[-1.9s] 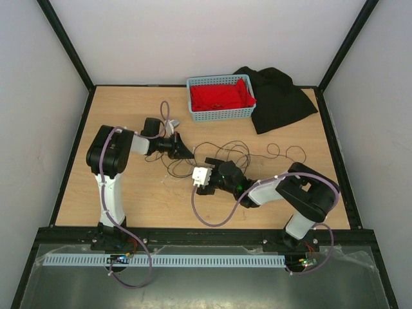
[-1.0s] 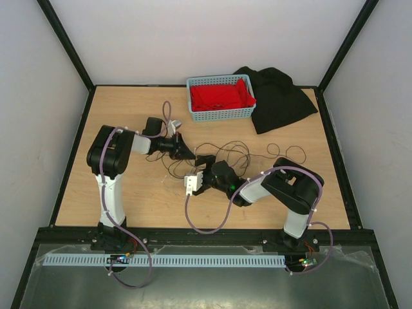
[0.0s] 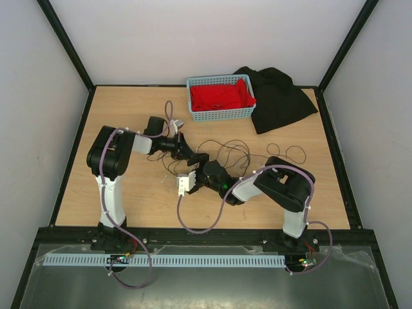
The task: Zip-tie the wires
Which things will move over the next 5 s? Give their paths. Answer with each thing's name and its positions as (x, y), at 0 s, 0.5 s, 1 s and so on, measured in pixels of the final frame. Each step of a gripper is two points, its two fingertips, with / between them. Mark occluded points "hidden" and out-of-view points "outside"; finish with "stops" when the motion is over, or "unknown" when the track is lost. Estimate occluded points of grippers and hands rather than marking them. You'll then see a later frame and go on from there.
white zip tie: (196, 158) (196, 158) (196, 158) (197, 160) (197, 161) (197, 161) (197, 162) (197, 162) (197, 163) (197, 165) (196, 166)
robot's right gripper: (192, 172)/(192, 154) (197, 163)/(198, 145) (195, 165)/(198, 146) (197, 173)/(199, 154) (191, 177)/(191, 160) (186, 182)/(184, 166) (186, 181)/(184, 165) (191, 174)/(188, 159) (187, 175)/(184, 160) (181, 184)/(179, 168) (182, 187)/(180, 173)

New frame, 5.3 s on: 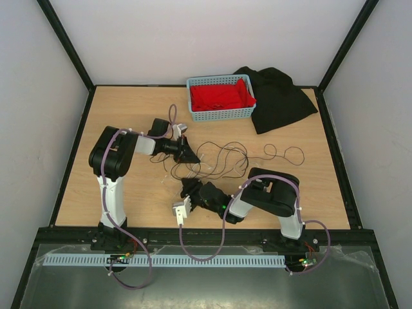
robot's right gripper: (182, 186)/(181, 179) (182, 185)/(182, 185) (182, 181)/(182, 181) (187, 179)/(187, 179) (187, 183)/(190, 175) (191, 186)/(193, 170) (195, 179)/(196, 163) (192, 176)/(192, 160) (186, 182)/(186, 166) (182, 186)/(181, 171) (181, 189)/(180, 176)

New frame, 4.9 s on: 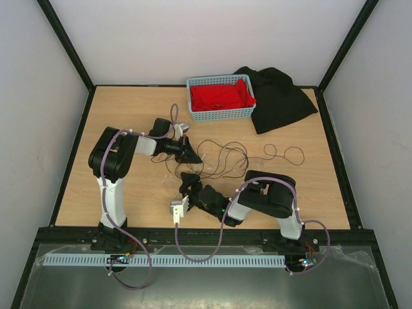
robot's right gripper: (181, 188)/(180, 174) (181, 188)/(181, 185) (180, 189)/(180, 189) (187, 190)/(189, 174) (193, 180)/(193, 167) (190, 175)/(188, 163) (182, 182)/(180, 171) (181, 186)/(179, 179) (180, 186)/(180, 186) (181, 177)/(181, 177) (193, 174)/(193, 174)

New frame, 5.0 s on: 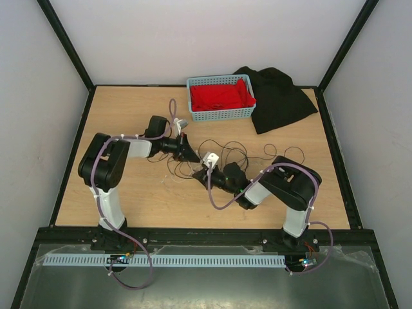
white zip tie: (199, 165) (198, 165) (196, 168) (196, 170) (196, 172) stops
robot's right gripper: (193, 174)/(193, 174) (197, 172)/(197, 172) (195, 176)/(195, 176) (195, 181)/(195, 181) (195, 184)/(195, 184) (196, 186)/(196, 186) (198, 187)/(198, 187) stops

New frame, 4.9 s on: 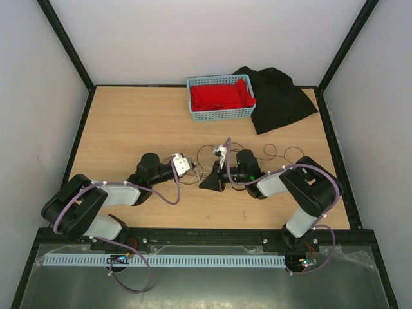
robot's right gripper: (199, 185)/(199, 185) (199, 185)/(199, 185) (199, 185)/(199, 185) (200, 184)/(200, 184) (199, 184)/(199, 184) (199, 182)/(199, 182) (197, 178)/(197, 178) (199, 177)/(199, 177) stops

